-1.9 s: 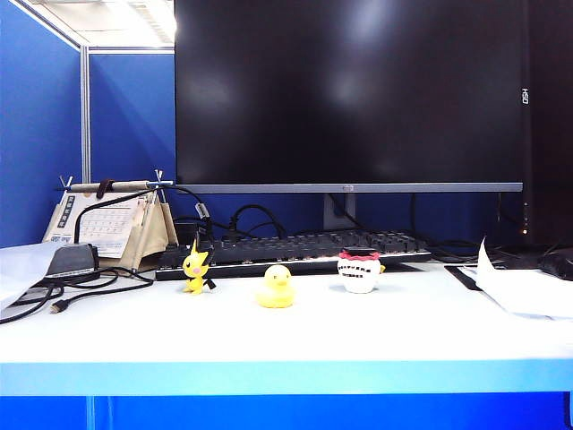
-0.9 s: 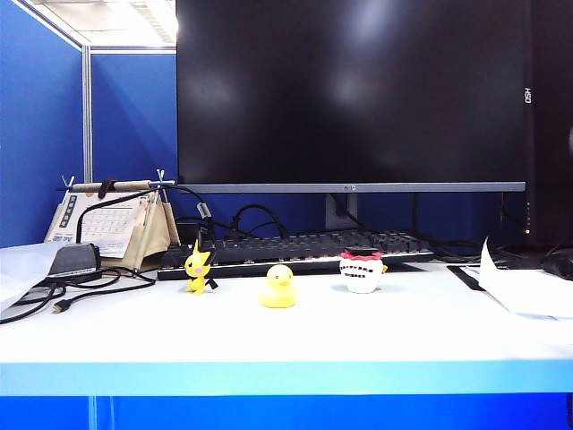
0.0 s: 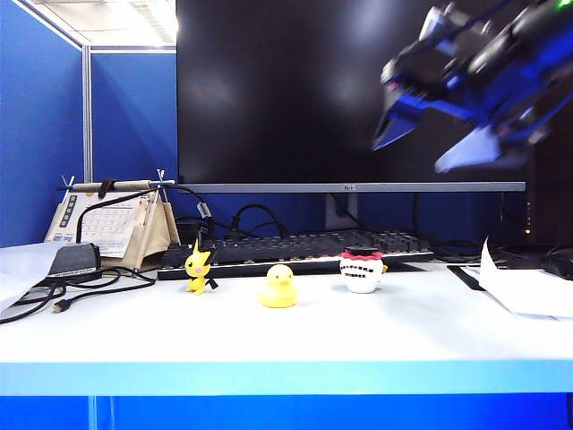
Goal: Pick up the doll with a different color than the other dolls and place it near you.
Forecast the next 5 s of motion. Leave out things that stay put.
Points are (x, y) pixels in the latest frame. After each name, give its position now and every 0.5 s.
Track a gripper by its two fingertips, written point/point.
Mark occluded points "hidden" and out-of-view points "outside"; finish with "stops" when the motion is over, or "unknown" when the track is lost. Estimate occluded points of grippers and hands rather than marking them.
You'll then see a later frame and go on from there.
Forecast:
white and red doll with graduation cap: (360, 271) (360, 271) (359, 271) (354, 270) (346, 268) (347, 265) (353, 265) stops
robot's right gripper: (376, 147)/(435, 168) (358, 155)/(414, 179) (327, 247)/(381, 267) (314, 272)/(366, 290) (314, 271)/(364, 286) (334, 277)/(366, 285) (325, 273)/(370, 286) (337, 268)/(387, 281) (329, 241)/(376, 256) (322, 263)/(369, 279) (326, 263)/(360, 275)

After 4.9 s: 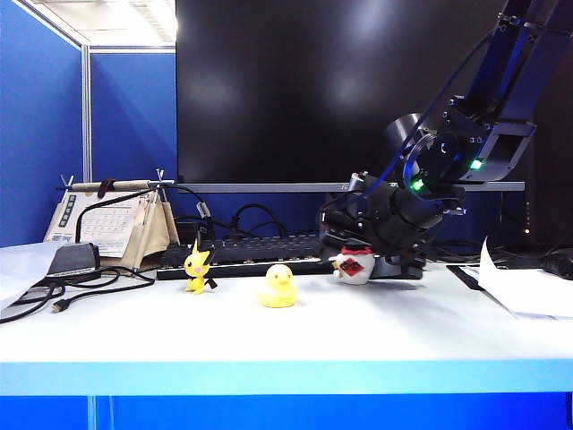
white and red doll with graduation cap: (355, 264) (348, 266) (337, 235) (326, 190) (274, 184) (252, 215) (262, 277) (275, 302) (282, 300) stops
robot's right gripper: (321, 262)/(365, 277) (327, 266)/(357, 276) (318, 248)/(343, 259) (309, 185)/(333, 199) (274, 151)/(302, 170) (203, 200)/(242, 219) (218, 285)/(257, 297) (260, 295)/(296, 307) (249, 307)/(283, 319) (226, 298)/(286, 323) (245, 237)/(300, 265)

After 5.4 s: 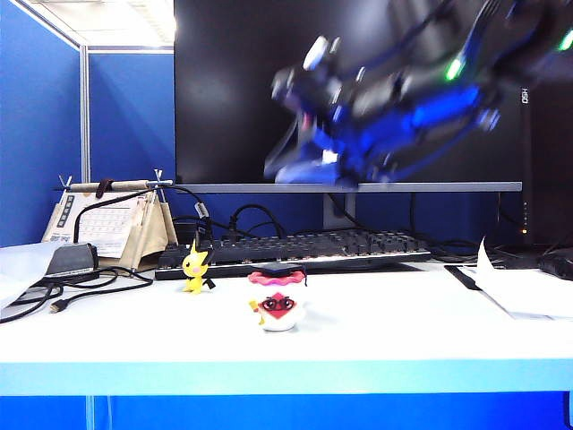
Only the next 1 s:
robot's right gripper: (267, 170)/(278, 177) (401, 169)/(416, 178) (533, 224)/(553, 232)

